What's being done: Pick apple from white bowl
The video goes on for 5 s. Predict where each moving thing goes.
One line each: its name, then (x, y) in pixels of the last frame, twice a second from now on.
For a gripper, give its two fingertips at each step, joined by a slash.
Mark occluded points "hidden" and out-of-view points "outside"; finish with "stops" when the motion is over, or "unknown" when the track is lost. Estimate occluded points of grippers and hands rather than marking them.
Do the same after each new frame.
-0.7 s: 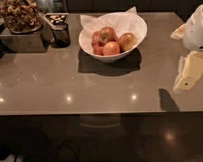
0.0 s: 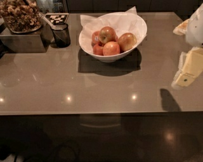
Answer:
robot gripper with yellow fingers: (174, 87)/(174, 32) (165, 64)/(180, 17) (156, 53)/(177, 11) (147, 48)/(169, 9) (137, 43)/(161, 8) (129, 42)/(153, 9) (126, 41)/(150, 11) (119, 37)/(141, 11) (116, 34)/(134, 12) (111, 34)/(127, 14) (103, 34)/(118, 16)

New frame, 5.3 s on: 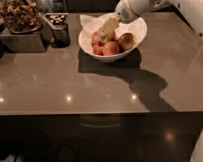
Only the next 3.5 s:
red-green apple: (107, 35) (107, 35) (107, 35) (107, 35) (107, 35) (107, 34) (112, 30) (116, 28)
robot gripper with yellow fingers: (100, 34)/(114, 17) (99, 35)/(112, 20) (99, 37)/(110, 23) (98, 39)/(108, 26) (98, 40)/(106, 30) (98, 39)/(105, 29) (103, 35)/(111, 25) (109, 32)/(116, 22)

